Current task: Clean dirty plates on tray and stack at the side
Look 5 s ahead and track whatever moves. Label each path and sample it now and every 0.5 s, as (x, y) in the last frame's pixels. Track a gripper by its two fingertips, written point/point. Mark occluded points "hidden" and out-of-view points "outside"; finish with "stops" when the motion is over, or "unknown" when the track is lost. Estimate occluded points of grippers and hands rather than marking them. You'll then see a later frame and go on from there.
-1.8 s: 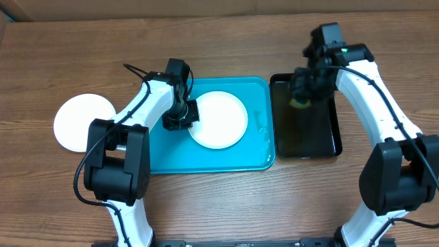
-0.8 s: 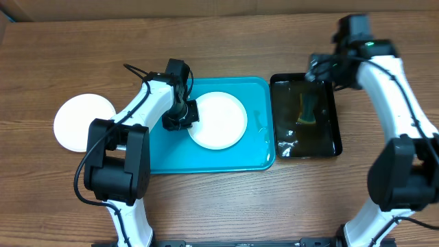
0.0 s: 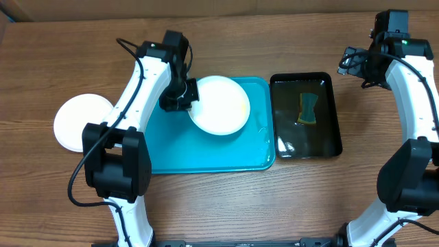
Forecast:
white plate: (219, 105) (235, 90) (272, 96) (291, 97) (305, 98) (301, 97) (302, 99) (297, 107) (268, 107) (201, 98) (117, 103)
robot's left gripper: (189, 109)/(189, 109) (205, 94)/(205, 94) (240, 93)/(240, 93) (259, 87)/(260, 87) (281, 88)/(281, 89) (279, 85)/(279, 85) (281, 87)/(281, 87) (282, 89)/(282, 89) (244, 89)/(244, 89) (161, 96)/(161, 96) (77, 126)/(77, 126)

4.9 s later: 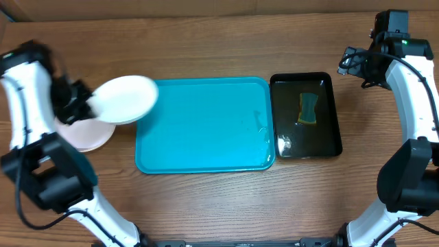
white plate: (123, 100) (92, 114) (79, 121) (84, 123) stops
robot's left gripper: (92, 119)/(92, 119) (52, 145)/(52, 145) (56, 143)/(57, 142) (71, 135)/(84, 113) (105, 119)/(124, 97) (109, 118)/(130, 97) stops
robot's right gripper: (345, 68)/(379, 80) (345, 68)/(379, 80) (345, 68)/(379, 80) (345, 68)/(379, 80) (345, 68)/(379, 80) (345, 68)/(379, 80) (341, 64)/(376, 75) (329, 54)/(377, 56) (407, 149)/outside (365, 141)/(412, 128) (329, 136)/(365, 127)

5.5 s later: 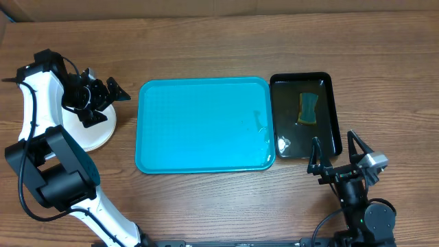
robot's left gripper: (108, 118)/(129, 98) (108, 118)/(129, 98) (108, 118)/(129, 98) (108, 118)/(129, 98) (108, 118)/(129, 98) (110, 112)/(133, 93) (141, 90)/(179, 94) (128, 147)/(172, 165) (122, 174)/(168, 197) (99, 146)/(155, 166) (111, 132)/(156, 138)

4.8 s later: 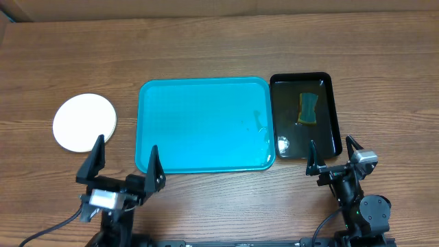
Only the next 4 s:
robot's left gripper: (104, 133)/(153, 142) (121, 135)/(160, 137) (118, 147)/(154, 143) stops

